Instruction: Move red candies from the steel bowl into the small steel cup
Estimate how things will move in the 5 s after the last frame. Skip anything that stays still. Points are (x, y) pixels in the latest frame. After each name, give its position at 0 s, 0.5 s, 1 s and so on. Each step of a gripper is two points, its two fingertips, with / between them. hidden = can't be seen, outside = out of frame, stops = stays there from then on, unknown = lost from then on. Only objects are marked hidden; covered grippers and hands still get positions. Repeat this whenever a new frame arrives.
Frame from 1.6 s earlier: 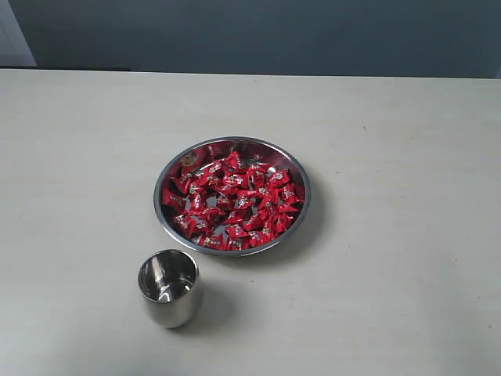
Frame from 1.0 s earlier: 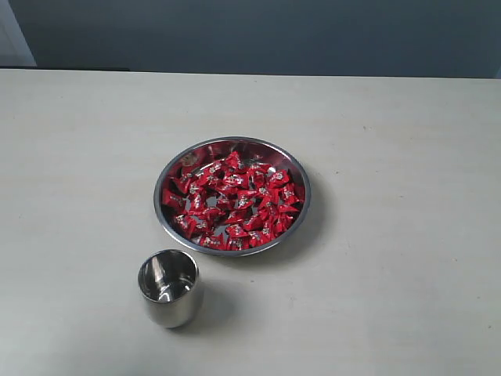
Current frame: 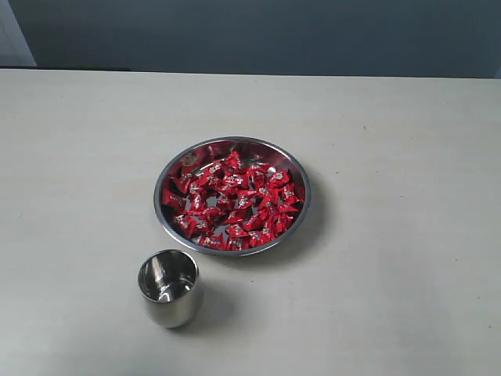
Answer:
red wrapped candy: (196, 204) (196, 204) (196, 204) (196, 204) (196, 204) (196, 204) (194, 205) (191, 203) (187, 188) (179, 212) (172, 268)
robot's right gripper: outside (350, 6)/(350, 6) outside (263, 115)/(265, 114) (183, 175)/(205, 167) (178, 199)/(202, 191) (177, 209)/(200, 200) (187, 203)/(192, 201) (186, 188)/(187, 188) (172, 207)/(173, 207) (155, 260)/(156, 260)

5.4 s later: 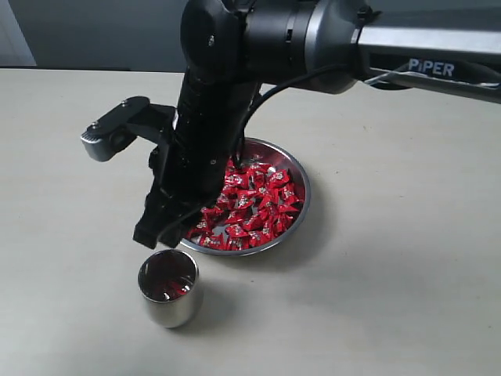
red wrapped candy: (245, 201) (245, 201) (245, 201) hidden hidden hidden (179, 284) stops
robot's right gripper: (156, 254)/(173, 232) (204, 193)/(219, 175) (231, 194)/(249, 183) (226, 210)/(244, 199) (231, 198)/(238, 193) (181, 207)/(190, 200) (149, 275)/(160, 261) (179, 252)/(195, 225) (212, 223)/(229, 201) (210, 217)/(230, 203) (224, 228)/(234, 220)

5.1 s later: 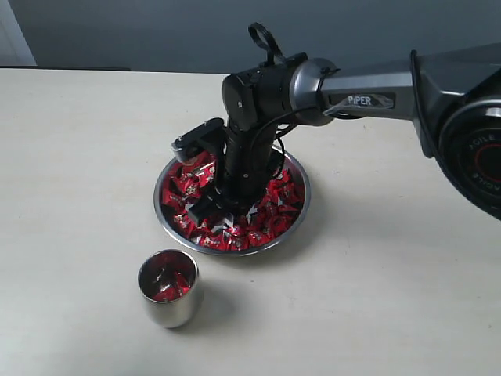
red wrapped candy: (232, 222) hidden (168, 257) (166, 292) (166, 292) (166, 292) (166, 292) (166, 292) (166, 292) hidden hidden
red wrapped candy: (236, 231) (236, 231) (236, 231) (236, 231) (236, 231) (236, 231) hidden hidden hidden (163, 287) (162, 287)
robot's right gripper: (225, 227)/(233, 220) (181, 203)/(191, 196) (137, 271)/(147, 259) (144, 278)/(167, 248) (201, 215)/(222, 193) (215, 241)/(234, 221) (227, 240)/(237, 230) (198, 207)/(210, 198) (142, 268)/(154, 255) (151, 268)/(170, 242) (203, 203)/(221, 186)

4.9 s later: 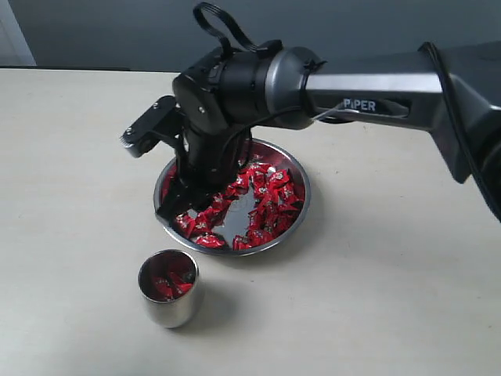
red wrapped candy: (236, 181) (236, 181) (234, 184) (234, 175) (208, 213) (182, 251) (179, 286) stops
red wrapped candy: (225, 190) (225, 190) (227, 192) (230, 197) (230, 197) (230, 197) (230, 197) (230, 197) (230, 198) (226, 198) (216, 194)
robot's right gripper: (191, 214)/(209, 194) (215, 164)/(236, 156) (218, 186)/(238, 179) (223, 177)/(234, 173) (167, 202)/(180, 193) (153, 265)/(165, 252) (145, 290)/(169, 262) (188, 197)/(205, 180) (213, 197)/(236, 184) (207, 206)/(229, 194) (211, 171)/(219, 167)

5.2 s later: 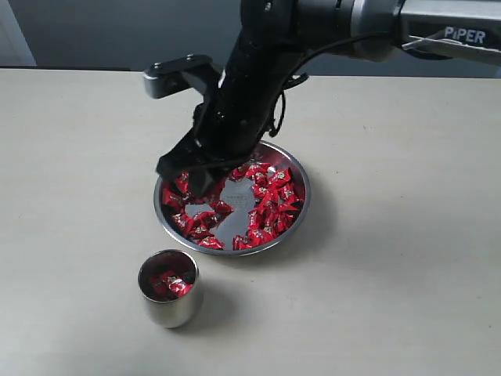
red wrapped candy: (211, 192) (181, 244) (170, 279) (168, 277) (168, 277) (168, 277) (168, 277) (168, 277) hidden hidden hidden
red wrapped candy: (221, 208) (221, 208) (221, 208) (221, 208) (221, 208) (219, 207) (194, 227) (162, 262) (165, 270) (168, 279) (168, 279)
robot's right gripper: (184, 200)/(193, 194) (136, 265)/(146, 255) (144, 278)/(166, 251) (192, 201)/(214, 184) (202, 207)/(224, 193) (207, 213)/(218, 206) (188, 196)/(201, 190) (132, 275)/(145, 262) (137, 291)/(163, 260) (168, 199)/(193, 175) (180, 226)/(205, 210)

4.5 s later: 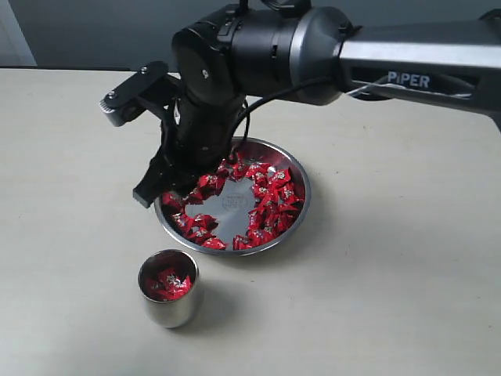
red wrapped candy: (185, 224) (186, 224) (187, 219) (188, 189) (211, 191) (225, 206) (224, 223) (202, 243) (180, 264) (161, 278) (154, 279)
robot's right gripper: (168, 199)/(193, 175) (180, 226)/(205, 210) (188, 229)/(200, 222) (175, 187)/(189, 179) (207, 193)/(218, 184) (214, 206)/(231, 191) (224, 220)/(239, 206) (193, 200)/(205, 191) (157, 275)/(169, 262) (149, 265)/(169, 242) (200, 186)/(223, 176)

